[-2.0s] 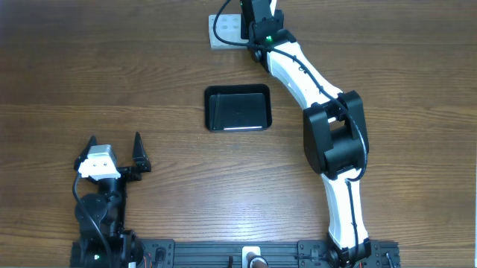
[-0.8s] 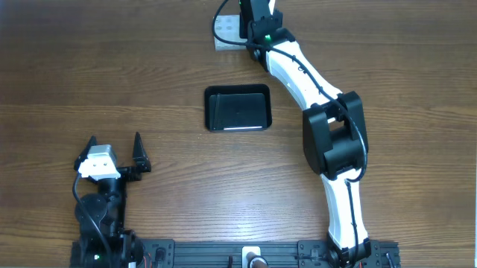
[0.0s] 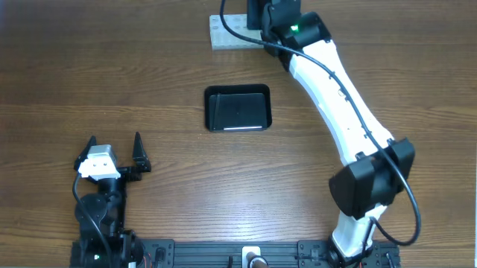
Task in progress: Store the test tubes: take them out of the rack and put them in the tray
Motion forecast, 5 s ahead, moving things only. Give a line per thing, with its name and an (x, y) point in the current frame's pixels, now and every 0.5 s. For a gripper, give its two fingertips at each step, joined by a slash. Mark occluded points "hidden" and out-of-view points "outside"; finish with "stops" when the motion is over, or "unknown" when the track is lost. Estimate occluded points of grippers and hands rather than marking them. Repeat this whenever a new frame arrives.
clear test tube: hidden (260, 68) (244, 89) (245, 103) (248, 110) (247, 112) (241, 111) (239, 111) (239, 110) (241, 110) (246, 109)
robot's right gripper: (266, 2)/(269, 2) (260, 49)/(263, 49) (243, 73)/(246, 73) (245, 88)/(247, 88) (246, 94)/(249, 94) (244, 96)/(253, 96) (240, 98)/(260, 97) (234, 44)/(260, 45) outside (243, 9)/(275, 6) (243, 10)/(271, 8)

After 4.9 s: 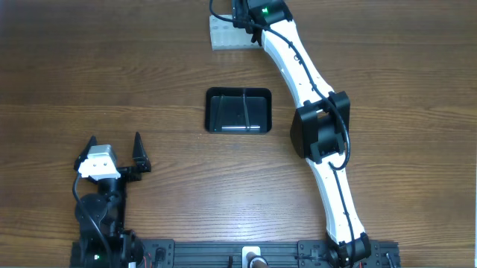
robot's right gripper: (243, 11)/(271, 9) (244, 11)/(269, 8) (253, 11)/(261, 10) (255, 10)/(259, 10) (252, 6)/(255, 5) outside (255, 38)/(257, 38) (250, 77)/(253, 78) (253, 90)/(255, 90) (256, 96)/(259, 96) (257, 97)/(259, 97)

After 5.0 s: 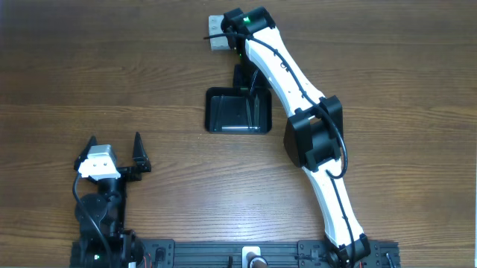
clear test tube: (248, 109) (248, 111) (240, 112) (231, 113) stops
clear test tube: (256, 109) (258, 111) (252, 112) (244, 113) (246, 114) stops
robot's right gripper: (257, 97)/(259, 97) (257, 101)/(261, 102) (248, 101)/(267, 102) (238, 86)/(273, 89) (268, 45)/(314, 41) (351, 96)/(412, 97) (342, 100)/(390, 107) (330, 117)/(371, 122) (345, 125)/(383, 136) (348, 132)/(385, 143) (344, 133)/(383, 141)

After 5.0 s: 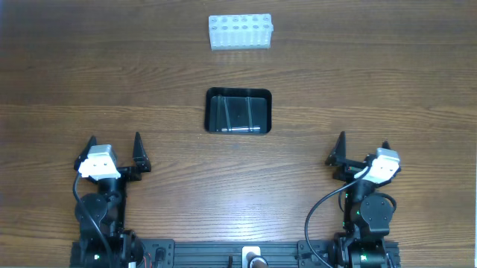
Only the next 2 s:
robot's right gripper: (344, 133)/(383, 141) (329, 136)/(370, 137) stops

